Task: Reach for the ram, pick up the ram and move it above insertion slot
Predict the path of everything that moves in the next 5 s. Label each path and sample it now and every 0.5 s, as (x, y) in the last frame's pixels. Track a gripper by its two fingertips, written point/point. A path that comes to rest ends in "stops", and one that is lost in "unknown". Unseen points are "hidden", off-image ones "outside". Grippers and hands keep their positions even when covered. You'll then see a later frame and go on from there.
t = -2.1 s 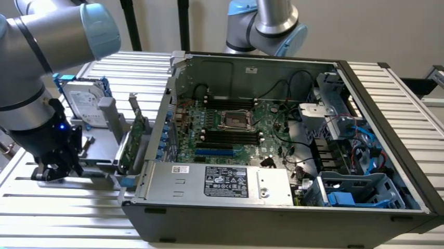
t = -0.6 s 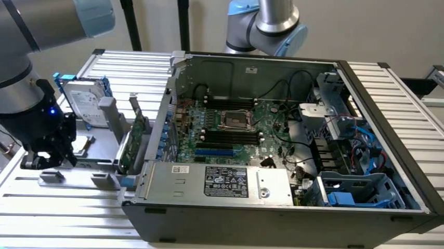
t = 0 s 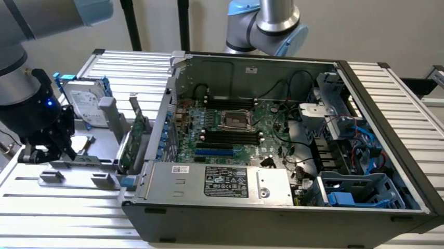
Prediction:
green RAM stick: (67, 158) (66, 152) (66, 146) (66, 139) (71, 133) (80, 128) (88, 122) (97, 116) (107, 110) (120, 109) (134, 109)
gripper: (70, 158)/(70, 160) (71, 154)/(70, 155) (69, 147)/(68, 148) (69, 140)/(68, 142) (75, 134)/(74, 136) (84, 129)/(84, 131) (94, 123)/(93, 125) (103, 115)/(103, 117) (114, 109)/(114, 111) (128, 108)/(128, 110) (143, 108)/(142, 110)

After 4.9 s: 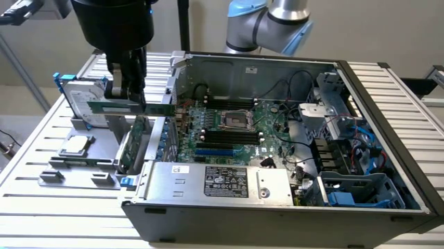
green RAM stick: (131, 109) (146, 109) (160, 109) (174, 109) (185, 106) (195, 103) (203, 98) (211, 96) (219, 94) (225, 92) (229, 92)
gripper: (140, 108)/(139, 110) (154, 108)/(154, 110) (168, 109)/(168, 110) (182, 109)/(182, 110) (193, 106)/(193, 108) (201, 102)/(201, 104) (210, 98)/(210, 99) (217, 94)/(217, 96) (226, 92)/(226, 93) (233, 91)/(234, 93) (239, 91)/(239, 93)

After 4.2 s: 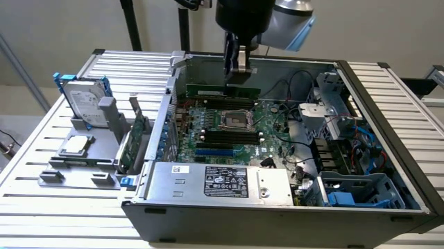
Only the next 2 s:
green RAM stick: (223, 93) (227, 92) (231, 92) (235, 91) (238, 91)
gripper: (229, 92)/(229, 93) (236, 91)/(236, 93) (240, 91)/(240, 92) (243, 90)/(243, 91) (245, 89)/(245, 90)

